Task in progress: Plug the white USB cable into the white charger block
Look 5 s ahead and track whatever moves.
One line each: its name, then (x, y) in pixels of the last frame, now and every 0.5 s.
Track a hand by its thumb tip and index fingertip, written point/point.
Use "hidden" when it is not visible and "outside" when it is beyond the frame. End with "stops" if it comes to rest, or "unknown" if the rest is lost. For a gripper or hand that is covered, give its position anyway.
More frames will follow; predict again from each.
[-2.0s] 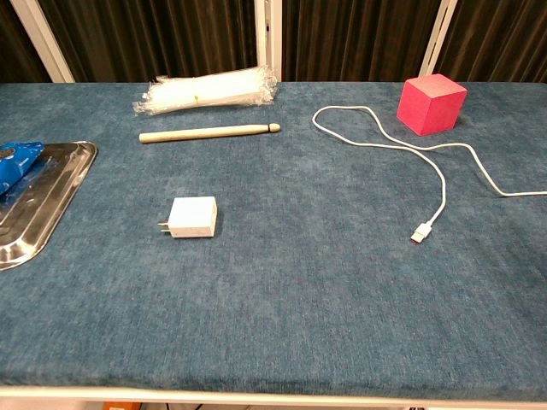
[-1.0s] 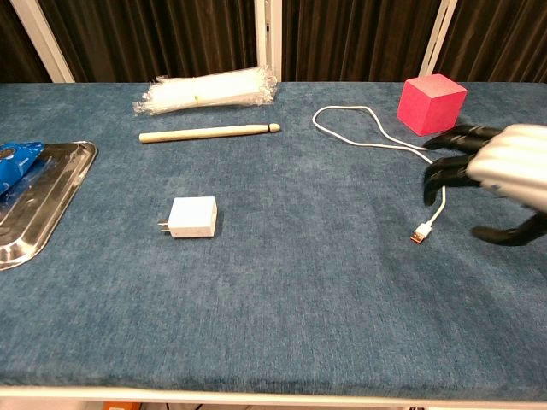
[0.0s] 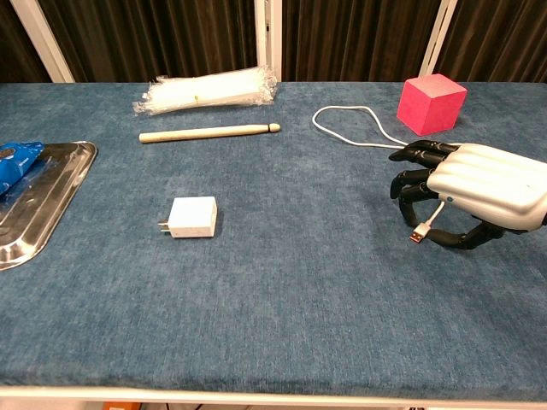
white charger block: (192, 217) (192, 217) (192, 217) (192, 217) (192, 217) (192, 217) (192, 217) (192, 218) (191, 207) (184, 164) (191, 140)
white USB cable: (415, 154) (415, 154) (415, 151) (417, 149) (414, 137) (417, 132) (421, 132) (423, 132) (421, 135) (408, 142) (394, 143)
left robot hand: outside outside outside outside (96, 245)/(150, 173) (154, 242)/(202, 188) (172, 242)/(212, 195) (177, 239)/(214, 198) (180, 225)/(209, 186) (176, 184)/(199, 141) (185, 160)/(205, 118)
right robot hand: (426, 232)/(414, 225) (426, 232)/(415, 225) (433, 216)/(423, 208) (445, 200)/(435, 191) (441, 128)/(427, 115) (458, 106)/(444, 94) (475, 103)/(462, 91) (481, 104)/(468, 93) (471, 114)/(459, 101) (372, 137)/(363, 124) (297, 142)/(290, 128)

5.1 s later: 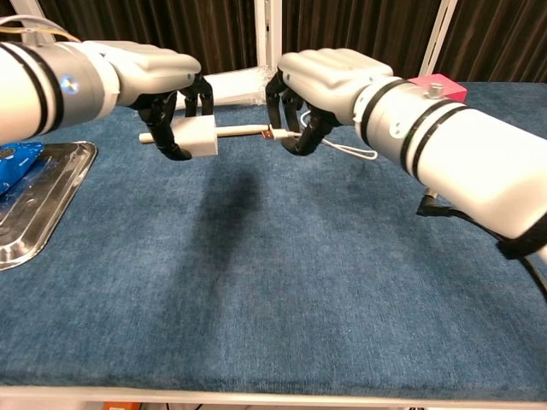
white charger block: (193, 137) (206, 135) (223, 132) (226, 134) (223, 138) (218, 140) (216, 139) (214, 139) (216, 137) (216, 137) (212, 140)
white USB cable: (391, 143) (386, 143) (383, 144) (382, 144) (380, 145) (378, 146) stops
left robot hand: (188, 155)/(208, 114) (202, 154)/(219, 113) (219, 152)/(235, 111) (221, 154)/(238, 113) (220, 157)/(235, 116) (217, 158)/(232, 119) (217, 157)/(231, 119) (216, 157)/(230, 120) (217, 155)/(231, 116) (216, 155)/(231, 117) (213, 159)/(230, 120)
right robot hand: (284, 142)/(276, 128) (278, 140)/(272, 126) (268, 140)/(263, 126) (266, 140)/(261, 127) (261, 144)/(256, 131) (255, 148)/(251, 134) (251, 149)/(248, 135) (251, 150)/(246, 134) (262, 153)/(252, 130) (262, 148)/(259, 137) (257, 150)/(254, 141)

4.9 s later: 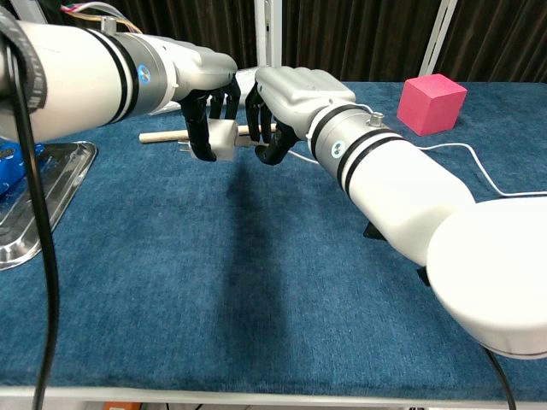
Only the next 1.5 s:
white charger block: (213, 139) (209, 143) (199, 153) (215, 179)
white USB cable: (376, 147) (375, 148) (369, 150) (371, 157)
left robot hand: (214, 158)/(230, 120) (213, 161)/(229, 122) (202, 172)/(218, 132) (191, 170)/(225, 108)
right robot hand: (257, 149)/(255, 140) (254, 153)/(251, 143) (317, 142)/(309, 93) (420, 106)/(412, 56)

